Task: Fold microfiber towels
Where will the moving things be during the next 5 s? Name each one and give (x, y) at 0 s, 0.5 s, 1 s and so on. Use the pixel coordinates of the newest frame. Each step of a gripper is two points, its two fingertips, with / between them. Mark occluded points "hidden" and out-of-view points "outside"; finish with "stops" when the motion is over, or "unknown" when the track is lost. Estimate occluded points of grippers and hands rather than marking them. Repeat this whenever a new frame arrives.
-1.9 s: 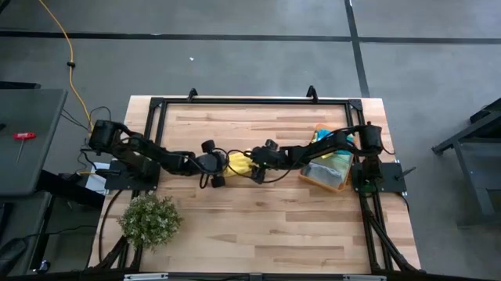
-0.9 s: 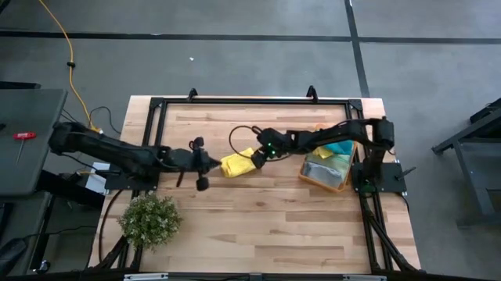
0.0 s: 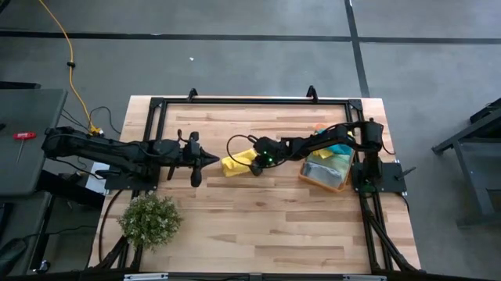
yellow microfiber towel: (240, 162) (263, 162) (283, 159) (302, 156) (320, 153) (324, 149) (315, 133) (308, 140) (318, 152) (323, 154) (322, 155)
robot's right gripper: (254, 163)/(255, 163) (275, 161)/(275, 161) (306, 149)/(306, 149) (332, 154)/(332, 154) (337, 159)/(337, 159) (342, 157)/(342, 157) (323, 129)/(323, 129) (309, 141)/(309, 141) (327, 155)/(327, 155) (336, 159)/(336, 159) (336, 160)/(337, 159)

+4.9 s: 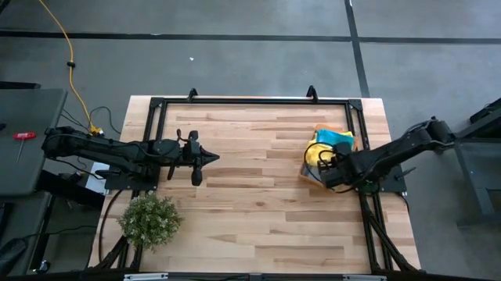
robot's left gripper: (220, 157)/(220, 157) (220, 157)/(220, 157) (220, 157)/(220, 157) (219, 151)/(219, 151) (213, 155)/(213, 155) (193, 155)/(193, 155) (195, 160)/(195, 160) (197, 165)/(197, 165) stops
robot's right gripper: (336, 159)/(336, 159) (335, 159)/(342, 157) (326, 151)/(333, 149) (277, 138)/(280, 134) (280, 148)/(280, 148) (283, 156)/(283, 156) (283, 155)/(283, 155) (289, 155)/(289, 155) (309, 149)/(309, 149) (311, 161)/(311, 161) (315, 163)/(315, 163)

